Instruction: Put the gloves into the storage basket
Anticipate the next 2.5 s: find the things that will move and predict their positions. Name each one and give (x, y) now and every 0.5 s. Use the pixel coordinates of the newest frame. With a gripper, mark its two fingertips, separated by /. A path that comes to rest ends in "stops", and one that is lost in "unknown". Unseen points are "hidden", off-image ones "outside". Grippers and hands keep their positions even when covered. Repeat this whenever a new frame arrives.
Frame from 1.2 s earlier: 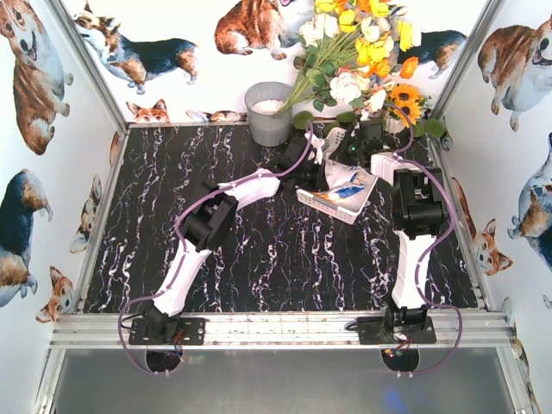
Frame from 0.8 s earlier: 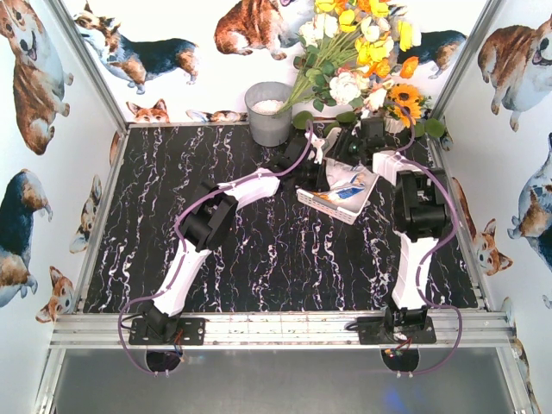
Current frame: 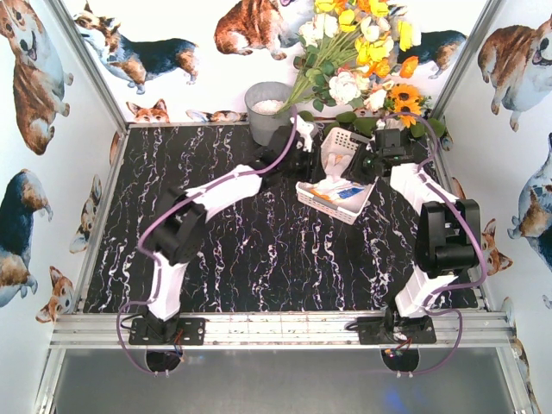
robot's left gripper: (316, 173)/(325, 176) (288, 183)/(299, 185) (273, 181)/(287, 183) (212, 176)/(240, 175) (143, 220)/(171, 208) (160, 201)/(189, 199)
robot's right gripper: (342, 175)/(346, 177) (343, 191)/(344, 191) (342, 197)/(344, 198) (367, 169)/(391, 177) (396, 215)/(425, 227) (372, 213)/(400, 218)

